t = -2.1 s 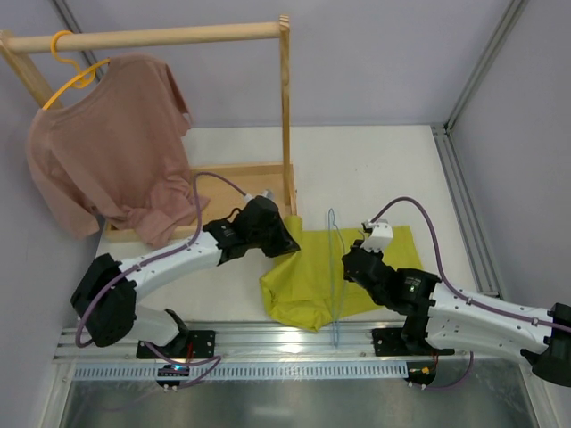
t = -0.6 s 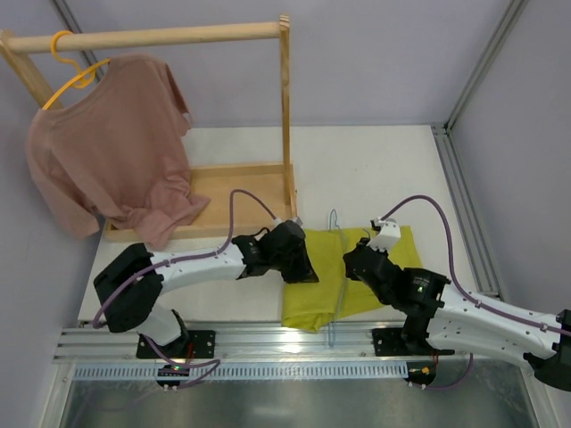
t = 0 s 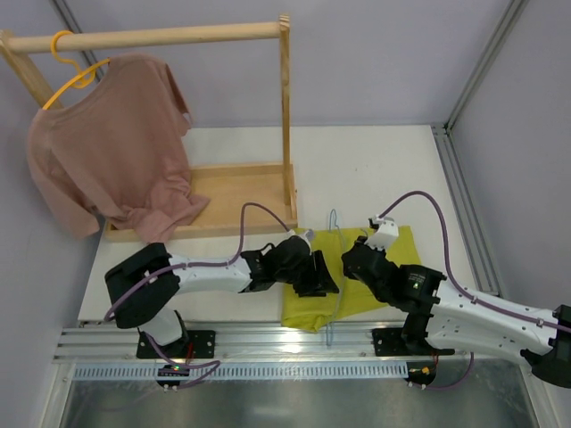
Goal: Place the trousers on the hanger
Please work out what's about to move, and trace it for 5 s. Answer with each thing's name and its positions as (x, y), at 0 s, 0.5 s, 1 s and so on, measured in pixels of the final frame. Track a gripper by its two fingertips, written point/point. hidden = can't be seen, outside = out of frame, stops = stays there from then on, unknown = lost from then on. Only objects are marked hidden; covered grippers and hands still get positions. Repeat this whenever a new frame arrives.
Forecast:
light blue wire hanger: (339, 274) (334, 275) (332, 275) (330, 275) (328, 275) (327, 276) (320, 276) (325, 273) (324, 272) stops
robot's left gripper: (326, 293)/(338, 290) (317, 277)/(332, 276) (322, 281)/(338, 282) (332, 279)/(343, 277) (339, 277)/(339, 277) (337, 277)/(337, 277) (332, 282)/(332, 282) (339, 273)/(339, 273) (338, 268)/(338, 268) stops
robot's right gripper: (344, 256)/(345, 256) (336, 251)/(341, 252) (331, 250)/(337, 251) (331, 249)/(336, 250) (329, 249)/(341, 251) (342, 248)/(358, 250) (338, 259)/(352, 262) (340, 257)/(354, 257) (344, 273)/(357, 273) (332, 277)/(345, 281) (347, 260)/(347, 260)

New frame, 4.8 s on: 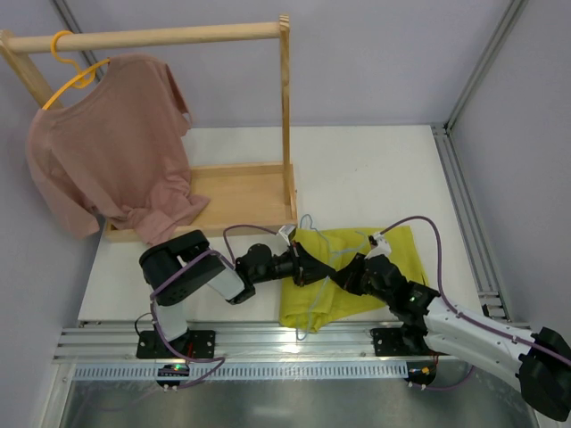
yellow-green trousers: (346, 275) (359, 272) (370, 270) (369, 270) (368, 270) (366, 270) (363, 270) (361, 270) (363, 271) (370, 269) (376, 267)
light blue wire hanger: (320, 272) (320, 270) (319, 269) (315, 265) (321, 263) (334, 262) (321, 262) (309, 261) (303, 261) (309, 260) (316, 264)
robot's left gripper: (335, 270)/(335, 270) (334, 266)/(335, 265) (319, 270)/(321, 264) (316, 255)/(323, 249) (296, 261)/(308, 257) (296, 263)/(313, 263) (299, 256)/(317, 259) (293, 254)/(313, 256) (296, 256)/(299, 256) (300, 260)/(300, 260) (307, 266)/(307, 266)
robot's right gripper: (332, 276)/(334, 276) (370, 253)/(370, 253) (372, 260)/(372, 260) (368, 259)/(368, 259) (366, 260)/(366, 260) (357, 251)/(357, 251) (331, 245)/(331, 245) (330, 246)/(331, 246) (346, 260)/(346, 260) (367, 255)/(367, 255) (381, 242)/(381, 242)

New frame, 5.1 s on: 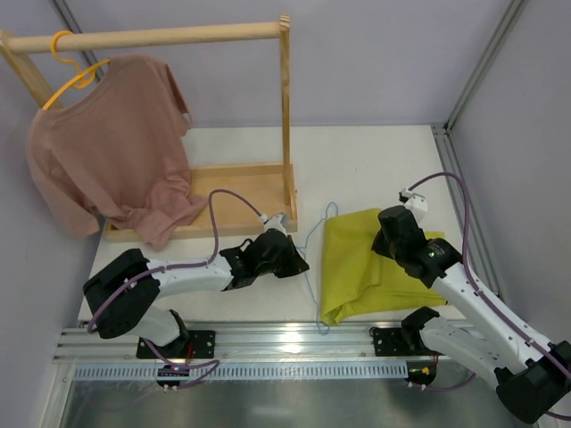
yellow-green trousers: (378, 267) (370, 265) (362, 264) (360, 263) (368, 261) (365, 264) (353, 264) (358, 260) (373, 257) (381, 256) (390, 255)
light blue wire hanger: (318, 265) (309, 263) (303, 262) (298, 263) (297, 267) (288, 273) (275, 275) (293, 271) (310, 269) (320, 266) (328, 266)
robot's left gripper: (308, 267)/(308, 267) (266, 254)/(266, 254) (272, 261)/(272, 261) (285, 270)/(285, 270) (281, 276)/(281, 276) (271, 277)/(271, 277) (254, 277)/(254, 277) (278, 283)/(278, 283) (293, 278)/(293, 278) (305, 275)/(305, 275) (315, 279)/(315, 279)
robot's right gripper: (378, 240)/(378, 240) (338, 231)/(338, 231) (307, 220)/(307, 220) (306, 220)/(306, 220) (367, 226)/(368, 226) (378, 253)/(378, 253) (353, 257)/(353, 257) (353, 237)/(354, 237) (388, 231)/(388, 231) (409, 237)/(409, 237) (419, 221)/(419, 221)

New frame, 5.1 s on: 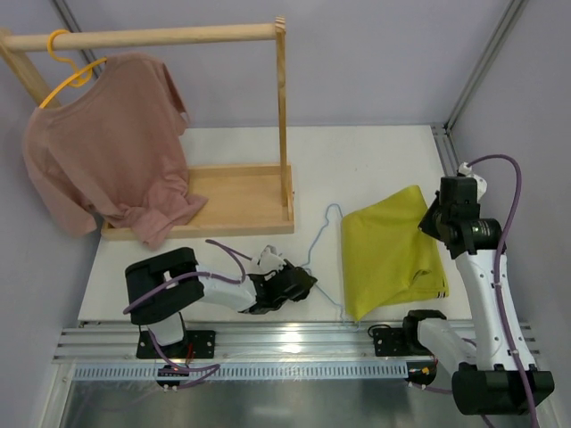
yellow-green trousers: (393, 254) (392, 260) (391, 264) (391, 264) (391, 264) (375, 265) (367, 262) stops
light blue wire hanger: (330, 266) (331, 267) (331, 267) (331, 268) (330, 268) (312, 270) (305, 268) stops
robot's left gripper: (313, 279)/(313, 279) (313, 280)/(313, 280) (319, 280)/(319, 280) (316, 281)/(316, 281) (314, 281)/(314, 281) (298, 283)/(298, 283) (293, 282)/(293, 282) (293, 286)/(300, 279) (294, 286)/(294, 286) (288, 291)/(288, 291) (273, 296)/(278, 294)
robot's right gripper: (428, 225)/(428, 225) (436, 244)/(448, 252) (414, 226)/(424, 235) (415, 263)/(421, 271) (432, 258)/(438, 266) (411, 252)/(418, 261) (410, 226)/(419, 233) (343, 243)/(352, 244) (322, 267)/(330, 267) (334, 260)/(343, 261) (312, 239)/(319, 240)

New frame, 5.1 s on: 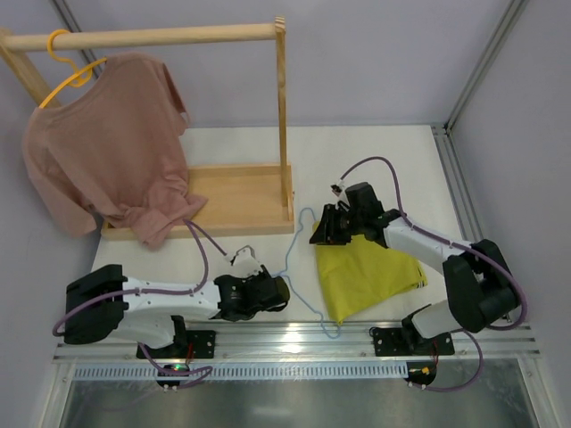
robot's left gripper: (276, 292)/(281, 290) (298, 289)/(302, 287) (297, 291)/(300, 289) (295, 292)/(299, 289) (293, 291)/(298, 288) (286, 288)/(293, 284) (270, 291)/(286, 281) (268, 291)/(284, 280) (275, 287)/(291, 277) (250, 277)/(266, 264) (234, 277)/(250, 264)
robot's right gripper: (311, 241)/(317, 242) (319, 243)/(324, 244) (319, 246)/(325, 246) (334, 284)/(340, 286) (335, 287)/(337, 287) (342, 301)/(345, 302) (353, 254)/(359, 255) (324, 267)/(328, 267) (318, 271)/(321, 272) (311, 263)/(316, 263) (299, 287)/(304, 285)

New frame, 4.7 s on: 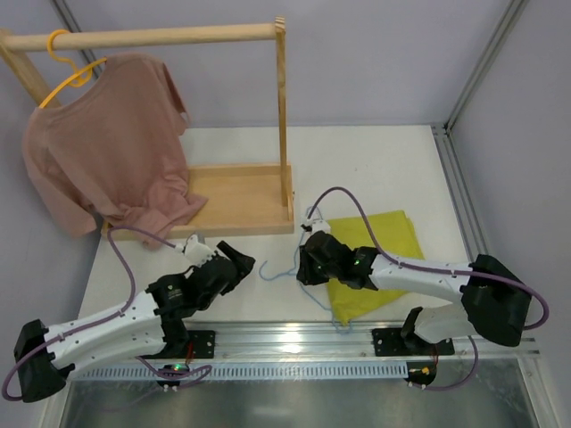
yellow-green trousers: (372, 262) (372, 262) (372, 262) (372, 262) (372, 262) (372, 262) (372, 262) (371, 262) (367, 260) (363, 259) (362, 256)
light blue wire hanger: (312, 270) (310, 271) (309, 272) (309, 273) (309, 273) (311, 273) (314, 273) (315, 270) (312, 266) (310, 262) (311, 255)
robot's left gripper: (238, 273)/(253, 259) (234, 278)/(250, 265) (238, 284)/(255, 271) (260, 284)/(276, 271) (276, 277)/(289, 266) (281, 273)/(292, 263) (292, 266)/(294, 264) (298, 261)/(298, 261) (297, 258)/(297, 258) (293, 250)/(293, 250) (298, 237)/(298, 237)
robot's right gripper: (299, 276)/(304, 274) (296, 286)/(299, 284) (297, 286)/(297, 286) (297, 286)/(297, 286) (297, 284)/(297, 284) (299, 284)/(299, 284) (301, 284)/(301, 284) (303, 282)/(312, 281) (374, 243)/(386, 250) (366, 259)/(379, 267) (356, 258)/(368, 264)

